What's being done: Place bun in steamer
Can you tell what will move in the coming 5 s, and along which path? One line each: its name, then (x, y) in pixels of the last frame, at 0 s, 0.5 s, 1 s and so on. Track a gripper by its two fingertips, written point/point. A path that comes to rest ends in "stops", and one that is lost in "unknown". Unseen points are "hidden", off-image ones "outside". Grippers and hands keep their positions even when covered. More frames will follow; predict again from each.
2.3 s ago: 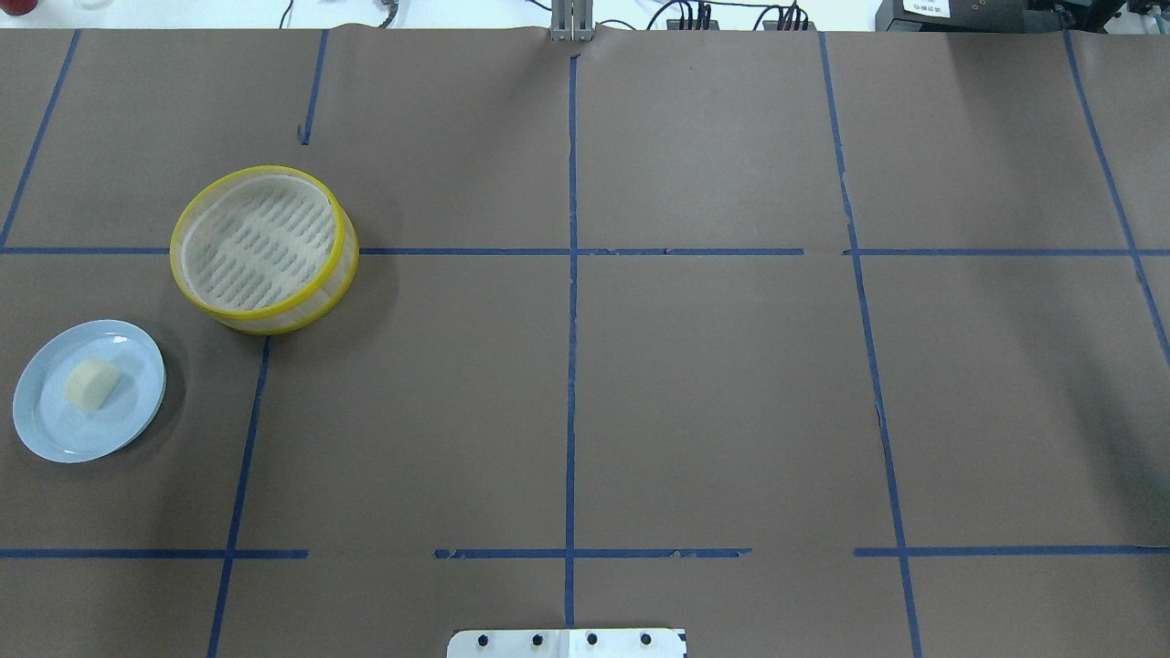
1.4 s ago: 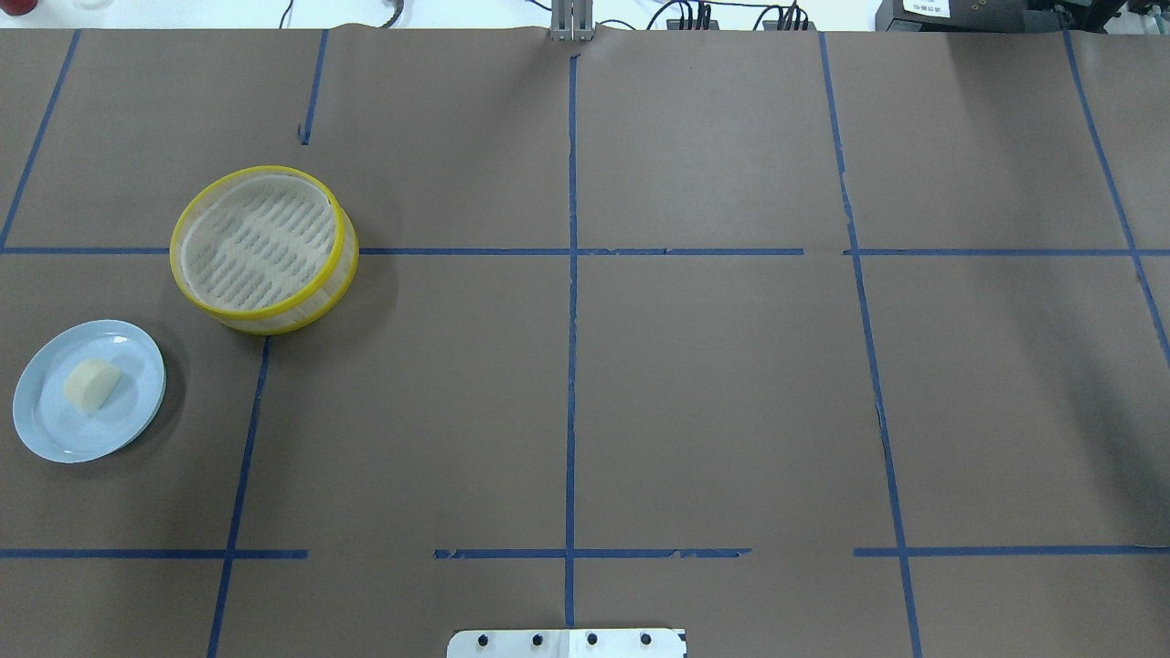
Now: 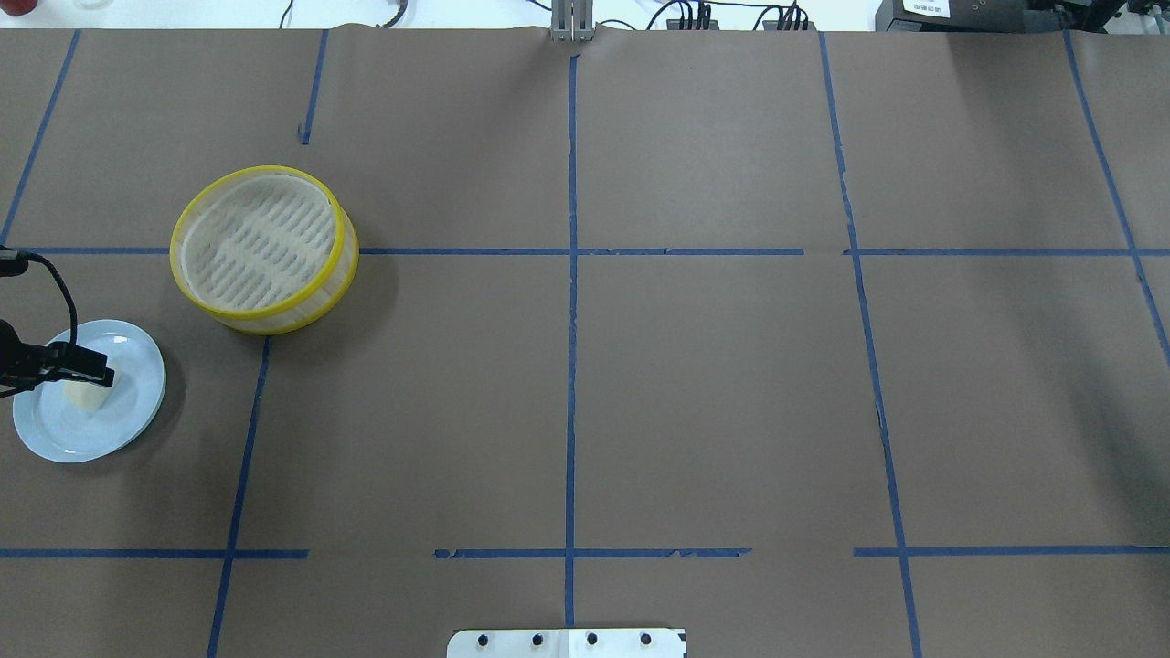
white bun: (91, 384) (91, 384) (91, 384) (91, 384) (91, 384) (91, 384) (91, 385) (89, 380) (69, 342) (113, 234) (181, 186)
robot's left gripper: (34, 381)/(106, 378) (37, 387)/(109, 384) (44, 378)/(115, 376) (45, 378)/(115, 376) (47, 377)/(117, 376) (57, 379)/(113, 378) (82, 379)/(98, 379) (85, 374)/(90, 374) (59, 329)/(64, 329) (84, 192)/(90, 192) (183, 174)/(188, 174)

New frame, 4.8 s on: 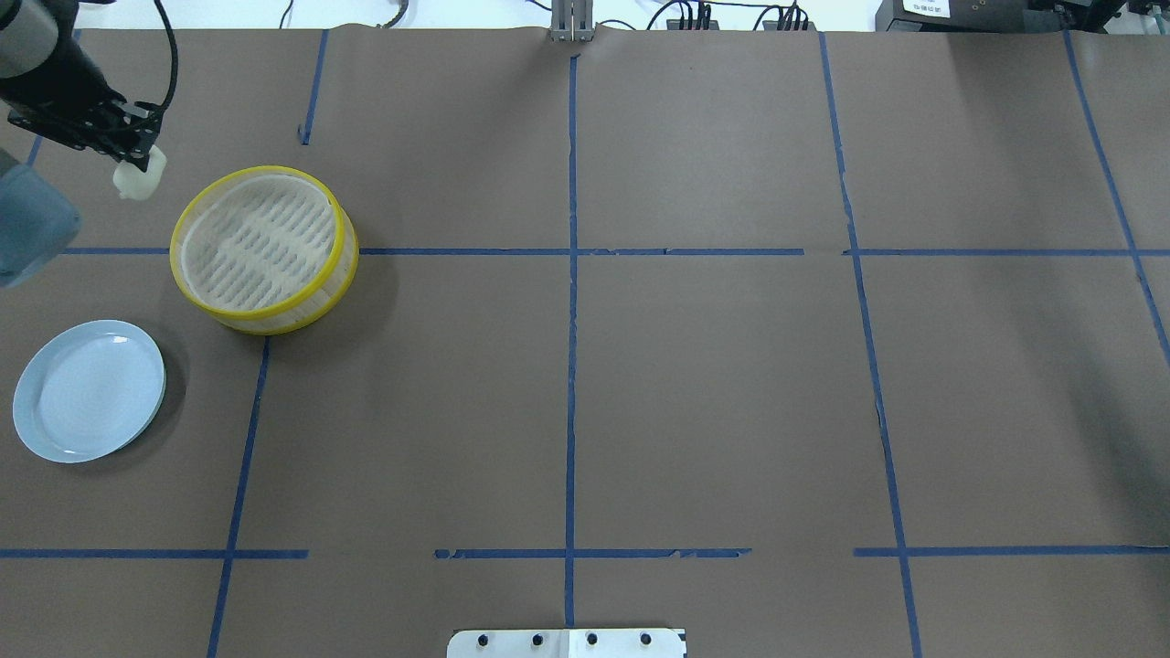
white bun: (139, 172) (225, 203) (245, 221) (267, 246) (275, 252) stops
robot's left gripper: (133, 165)/(140, 165) (226, 196)/(233, 196) (236, 211)/(252, 212) (254, 238)/(270, 239) (246, 242)/(285, 245) (246, 239)/(288, 243) (207, 193)/(278, 197) (44, 126)/(130, 131) outside outside outside

